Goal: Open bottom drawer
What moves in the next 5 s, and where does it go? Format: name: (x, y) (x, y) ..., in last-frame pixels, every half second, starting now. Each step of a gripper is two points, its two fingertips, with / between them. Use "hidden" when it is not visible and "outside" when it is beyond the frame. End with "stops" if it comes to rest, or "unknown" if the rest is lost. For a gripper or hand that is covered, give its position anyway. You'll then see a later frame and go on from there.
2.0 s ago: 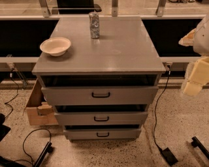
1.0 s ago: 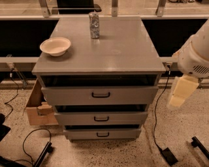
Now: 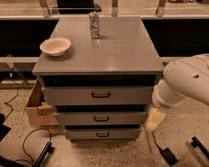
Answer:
robot gripper with yellow fingers: (149, 130)/(146, 126) (148, 133)/(145, 129) (144, 143)/(141, 138) (140, 150)/(138, 145) (139, 151)/(137, 146) (137, 152)/(136, 148) (132, 154)/(131, 150) (130, 154)/(128, 150) (128, 155)/(127, 150) stops

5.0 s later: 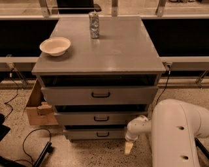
grey drawer with black handle: (102, 132) (102, 132) (102, 132) (102, 133) (102, 137) (102, 139) (102, 138) (102, 137) (102, 136) (102, 136) (102, 140)
robot gripper with yellow fingers: (127, 155)/(126, 150) (125, 151)/(125, 143) (124, 148)/(124, 138) (125, 144)/(124, 135) (126, 144)/(125, 138) (126, 146)/(125, 140) (126, 146)/(125, 140) (126, 152)/(125, 142) (126, 156)/(125, 145) (125, 158)/(125, 147) (126, 159)/(126, 150)

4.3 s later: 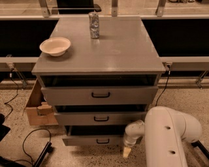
grey drawer with black handle: (102, 135) (102, 139) (102, 142) (103, 144) (103, 145) (103, 147) (103, 150) (103, 152) stops
robot gripper with yellow fingers: (125, 158)/(125, 146) (126, 158)/(125, 149) (127, 159)/(126, 152) (128, 160)/(127, 154) (129, 162)/(127, 156) (130, 166)/(129, 160) (132, 166)/(131, 164) (134, 166)/(133, 166) stops

